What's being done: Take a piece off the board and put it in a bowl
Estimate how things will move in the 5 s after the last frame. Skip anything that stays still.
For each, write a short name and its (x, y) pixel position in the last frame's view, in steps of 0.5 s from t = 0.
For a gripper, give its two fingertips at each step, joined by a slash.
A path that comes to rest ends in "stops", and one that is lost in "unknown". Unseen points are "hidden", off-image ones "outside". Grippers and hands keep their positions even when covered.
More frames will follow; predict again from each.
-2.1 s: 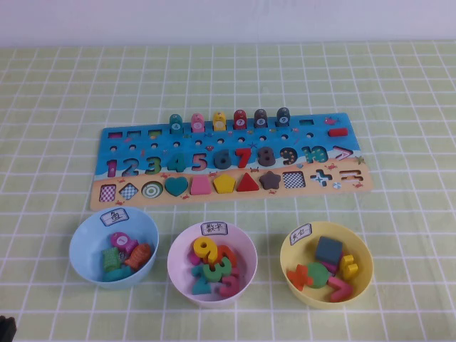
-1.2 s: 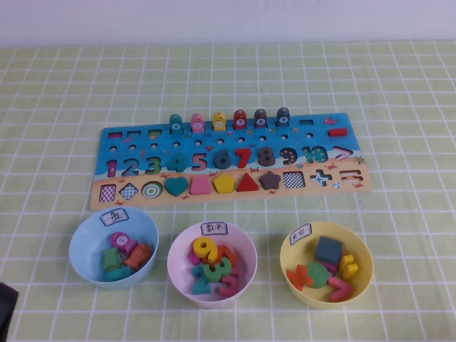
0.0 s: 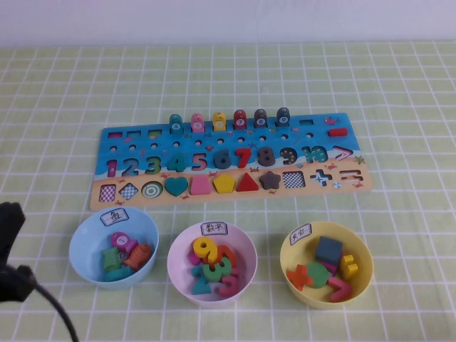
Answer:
robot's left gripper: (18, 217)/(18, 217) (58, 177)/(58, 177) (67, 174)/(67, 174) (100, 143)/(105, 146) (134, 104)/(155, 110) (158, 109)/(178, 112) (164, 105)/(183, 107) (159, 114)/(178, 116) (165, 119)/(183, 120) stops

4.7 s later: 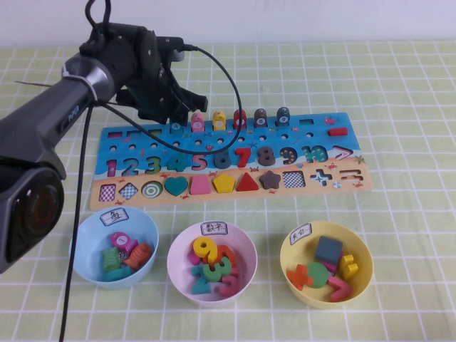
teal fish peg numbered 4: (176, 124) (176, 124) (176, 124) (176, 119) (164, 97) (151, 105) hidden hidden (145, 262) stops
robot's left gripper: (168, 119)/(184, 121) (168, 119)/(184, 120) (172, 121)/(181, 122) (171, 114)/(180, 114) (161, 89)/(171, 90) (143, 86)/(154, 90) (90, 201)/(103, 205) (113, 242)/(126, 246) (114, 228)/(145, 236) (43, 168)/(43, 168) (9, 279)/(10, 279)

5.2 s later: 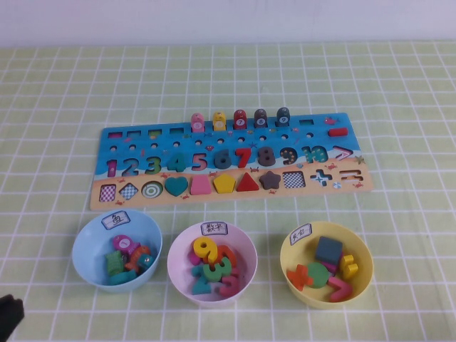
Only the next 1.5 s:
robot's left gripper: (13, 306)/(13, 306) (10, 303)/(11, 304) (21, 285)/(21, 285) outside

